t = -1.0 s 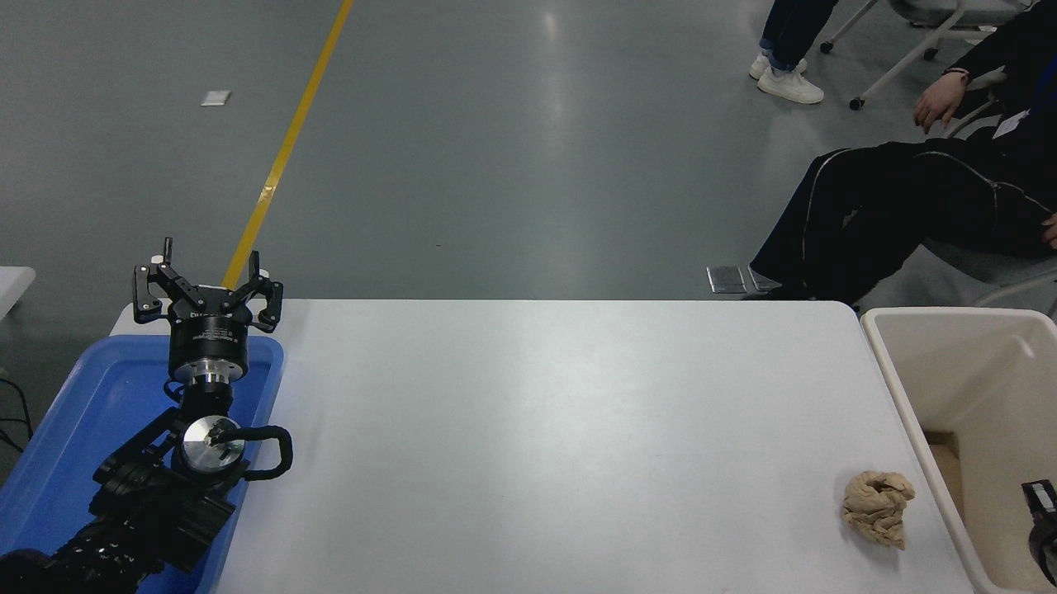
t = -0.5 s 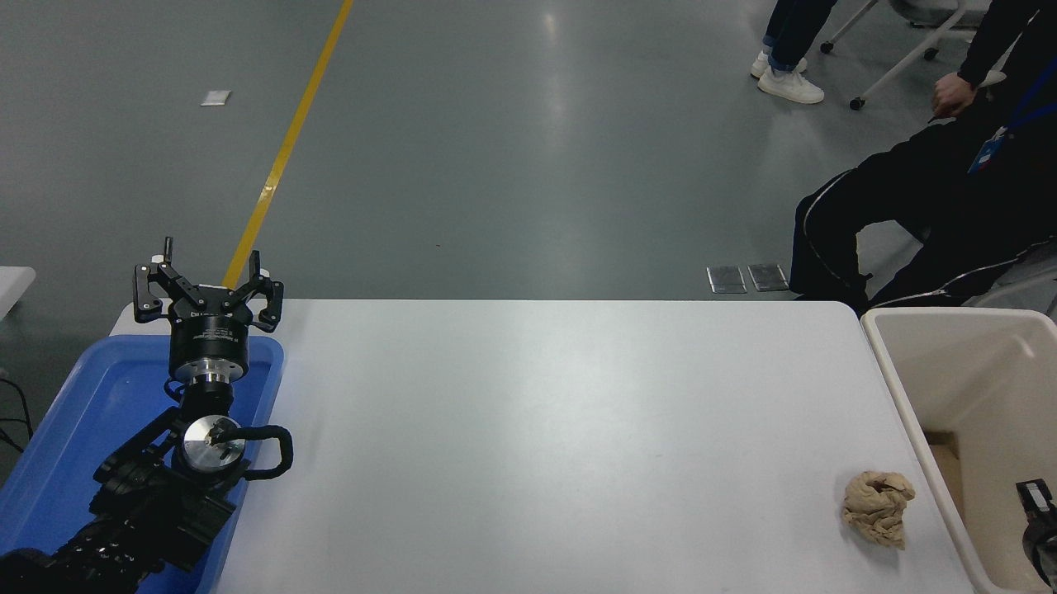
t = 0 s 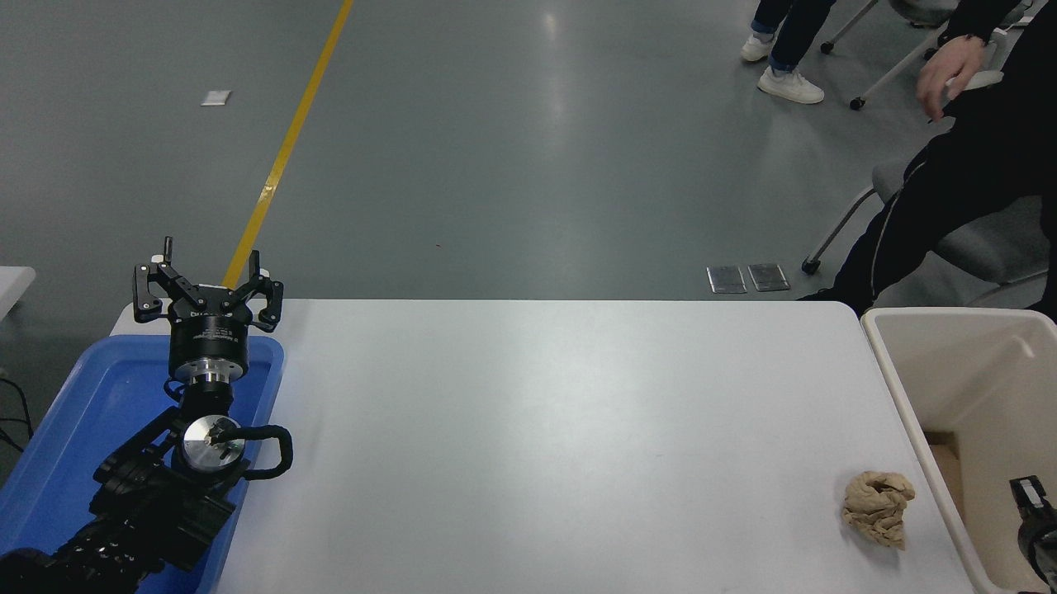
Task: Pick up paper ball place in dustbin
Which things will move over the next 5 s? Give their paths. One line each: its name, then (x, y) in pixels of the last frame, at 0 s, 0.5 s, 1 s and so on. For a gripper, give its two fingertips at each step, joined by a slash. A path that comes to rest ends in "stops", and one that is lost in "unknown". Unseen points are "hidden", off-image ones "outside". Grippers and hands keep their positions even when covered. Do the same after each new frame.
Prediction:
robot's right gripper: (1031, 513)/(1031, 513) (1017, 475)/(1032, 507) (933, 363)/(982, 417) (759, 339)/(827, 368) (680, 372)/(766, 379) (701, 392)/(788, 407) (800, 414)/(874, 436) (856, 489)/(929, 518) (865, 491)/(935, 522) (855, 499)/(920, 534) (864, 506)/(864, 506)

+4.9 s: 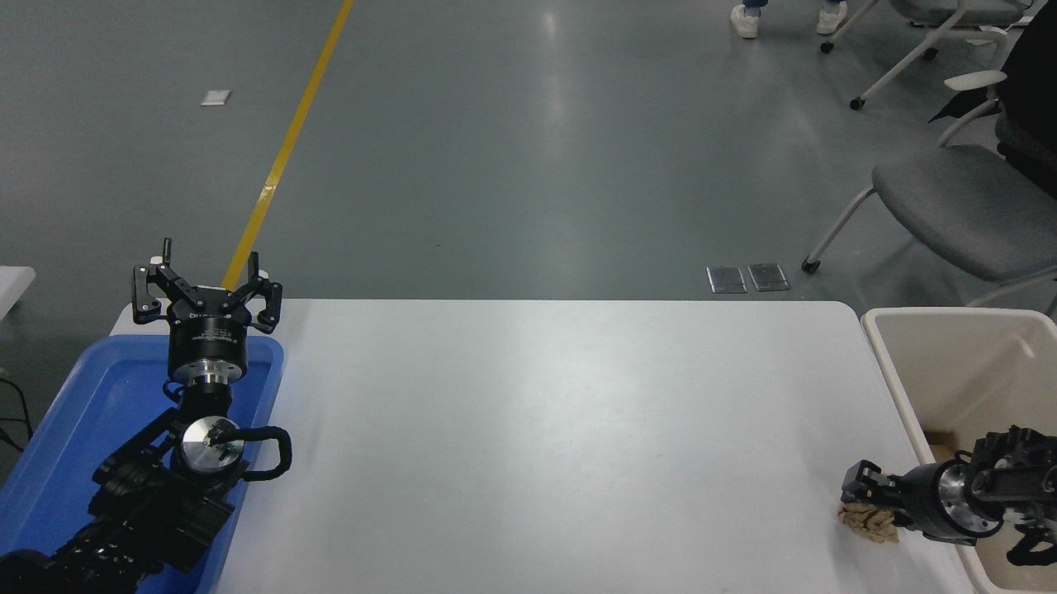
crumpled brown paper ball: (870, 511) (879, 487) (895, 420) (895, 352) (898, 331) (948, 354) (993, 396) (1002, 442) (981, 472) hidden hidden
robot's right gripper: (867, 511)/(867, 511) (870, 488)/(870, 488) (891, 434)/(891, 434) (888, 351)/(891, 351) (888, 334)/(890, 334) (938, 347)/(939, 347) (1008, 401)/(1010, 401) (996, 415)/outside (988, 421)/outside (960, 407)/(1029, 443) (921, 373)/(984, 414)

